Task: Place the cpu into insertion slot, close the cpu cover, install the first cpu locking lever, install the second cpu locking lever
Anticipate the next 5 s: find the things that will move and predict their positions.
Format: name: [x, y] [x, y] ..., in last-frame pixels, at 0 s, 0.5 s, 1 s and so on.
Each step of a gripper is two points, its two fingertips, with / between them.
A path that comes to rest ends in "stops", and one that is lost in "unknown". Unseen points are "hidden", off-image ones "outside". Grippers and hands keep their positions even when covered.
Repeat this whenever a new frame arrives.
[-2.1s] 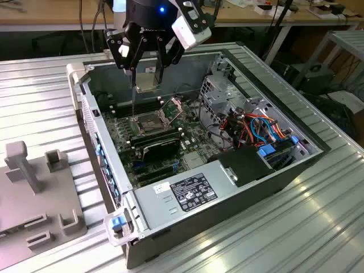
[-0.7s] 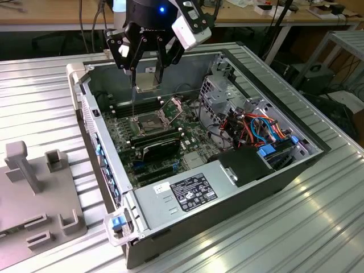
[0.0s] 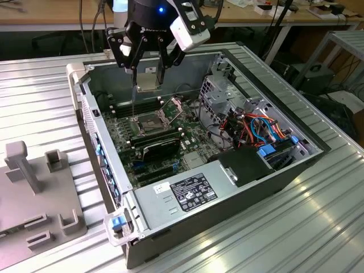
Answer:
square silver CPU: [147, 82] [152, 81] [155, 81] [155, 83] [155, 86] [154, 87] [153, 86] [151, 83] stops
gripper: [158, 83]/[136, 84] [164, 81]/[142, 82] [166, 81]/[144, 82] [166, 84]/[145, 84] [166, 87]/[145, 87] [165, 88]/[144, 87] [163, 87]/[142, 85] [162, 85]/[141, 83] stops

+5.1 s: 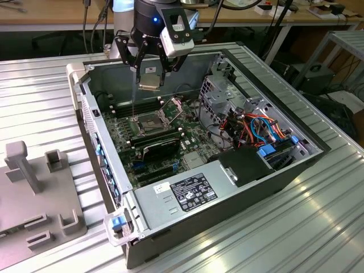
square silver CPU: [150, 82] [150, 82] [150, 83] [150, 84] [151, 86] [153, 88] stops
gripper: [160, 84]/[140, 81] [160, 84]/[140, 81] [160, 84]/[140, 81] [161, 86]/[141, 82] [162, 87]/[143, 84] [163, 91]/[144, 86] stops

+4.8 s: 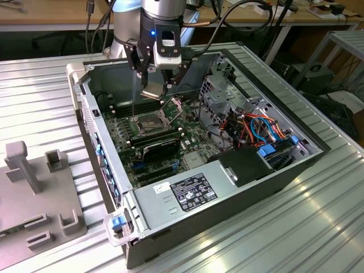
square silver CPU: [153, 90] [153, 91] [153, 91] [153, 92] [153, 93] [153, 94] [152, 97] [152, 99] [153, 100] stops
gripper: [164, 94]/[146, 87] [164, 94]/[146, 87] [163, 95]/[147, 88] [164, 96]/[147, 88] [164, 96]/[148, 88] [163, 99]/[148, 89] [162, 102]/[149, 92] [161, 104]/[149, 94] [164, 106]/[152, 95] stops

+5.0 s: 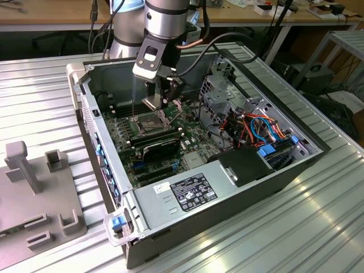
square silver CPU: [154, 102] [154, 102] [153, 102] [153, 104] [153, 107] [152, 110] [151, 111] [151, 113] [151, 115] [151, 117] [150, 118]
gripper: [163, 107]/[152, 96] [163, 107]/[152, 96] [163, 107]/[152, 96] [162, 109]/[153, 98] [161, 113]/[153, 101] [160, 114]/[152, 102] [159, 116]/[152, 104] [158, 118]/[152, 106] [158, 119]/[151, 108] [157, 121]/[150, 109] [156, 123]/[149, 112]

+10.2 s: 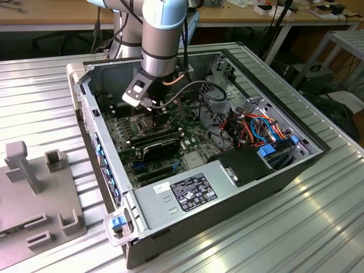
gripper: [156, 127]/[150, 116] [156, 127]/[150, 116] [156, 127]/[150, 116] [156, 127]/[150, 116] [156, 127]/[150, 116] [157, 128]/[150, 114] [157, 128]/[150, 113] [158, 125]/[150, 110] [158, 123]/[150, 109] [157, 122]/[151, 111] [155, 117]/[153, 114]

